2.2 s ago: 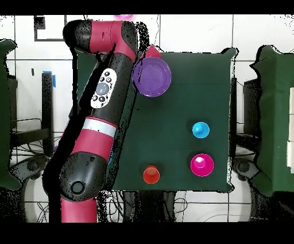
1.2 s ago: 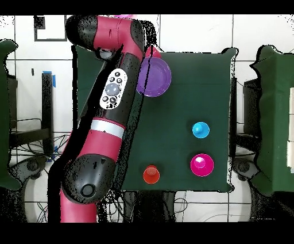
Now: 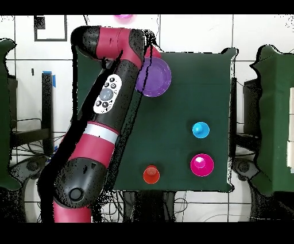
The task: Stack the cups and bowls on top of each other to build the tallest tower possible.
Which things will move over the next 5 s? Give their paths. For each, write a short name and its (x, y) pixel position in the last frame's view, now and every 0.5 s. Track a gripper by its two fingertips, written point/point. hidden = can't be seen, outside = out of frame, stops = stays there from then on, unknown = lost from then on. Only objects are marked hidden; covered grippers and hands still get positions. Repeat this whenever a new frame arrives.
purple bowl: (152, 77) (152, 77) (153, 78) (152, 78) (150, 78) (148, 79) (150, 79) (153, 78) (154, 77) (148, 76) (130, 77)
gripper: (128, 68)/(136, 66) (132, 72)/(140, 71) (131, 76)/(140, 76) (128, 82)/(136, 82) (126, 84)/(134, 85) (125, 85)/(133, 86) (128, 84)/(136, 85) (136, 77)/(144, 78) (138, 71)/(147, 72) (125, 72)/(134, 73) (108, 71)/(116, 76)

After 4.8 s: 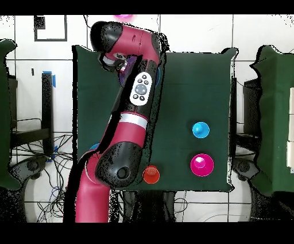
purple bowl: (139, 75) (117, 80) (108, 82) stops
large blue bowl: (144, 75) (139, 75) (148, 73) hidden hidden (153, 71) stops
gripper: (113, 71)/(121, 75) (107, 72)/(114, 77) (114, 66)/(122, 70) (128, 57)/(137, 60) (131, 55)/(140, 56) (127, 55)/(136, 57) (117, 57)/(126, 59) (106, 51)/(115, 55) (102, 44)/(111, 48) (110, 49)/(120, 52) (119, 55)/(128, 57)

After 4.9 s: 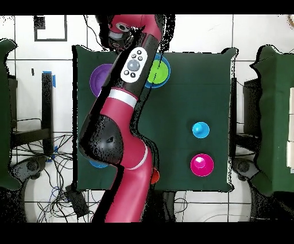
purple bowl: (108, 82) (108, 82) (108, 82) (108, 82) (108, 82) (108, 83) (106, 79) (99, 72) (93, 61) (91, 56) (95, 54)
gripper: (118, 54)/(128, 56) (118, 57)/(126, 59) (112, 60)/(121, 62) (116, 69)/(124, 71) (120, 77)/(128, 79) (117, 78)/(125, 80) (118, 75)/(120, 76) (112, 72)/(113, 73) (106, 70)/(106, 70) (104, 67)/(104, 67) (108, 66)/(108, 66)

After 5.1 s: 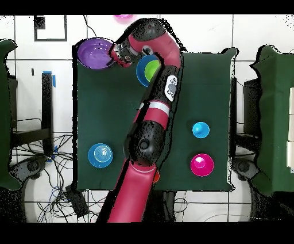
purple bowl: (96, 54) (102, 53) (99, 47) (97, 42) (107, 45) (126, 54) (133, 61) (135, 64) (135, 64) (137, 64) (141, 62)
gripper: (109, 66)/(109, 66) (115, 65)/(115, 65) (113, 58)/(113, 58) (111, 52)/(111, 52) (123, 52)/(123, 52) (141, 57)/(141, 57) (148, 60)/(148, 60) (147, 62)/(147, 62) (148, 61)/(148, 61) (150, 61)/(150, 61) (153, 59)/(153, 59)

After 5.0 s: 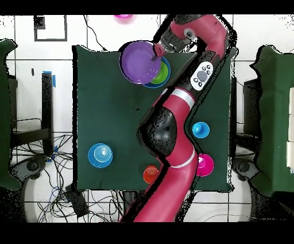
purple bowl: (141, 62) (144, 64) (148, 65) (153, 66) (155, 66) (156, 66) (157, 65) (157, 64) (157, 64) (157, 66) (157, 66)
gripper: (153, 59)/(153, 59) (155, 59)/(155, 59) (159, 59)/(159, 59) (164, 61)/(164, 61) (165, 60)/(165, 60) (168, 59)/(168, 59) (167, 57)/(167, 57) (168, 56)/(168, 56) (167, 56)/(170, 54) (166, 57)/(171, 52) (166, 57)/(171, 52)

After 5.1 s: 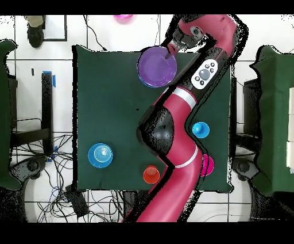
gripper: (166, 57)/(171, 52) (169, 55)/(175, 49) (175, 50)/(181, 44) (177, 48)/(183, 42) (179, 53)/(185, 47) (180, 59)/(186, 53) (176, 66)/(183, 61) (171, 70)/(179, 65) (160, 71)/(169, 66) (144, 69)/(153, 63) (153, 74)/(161, 69)

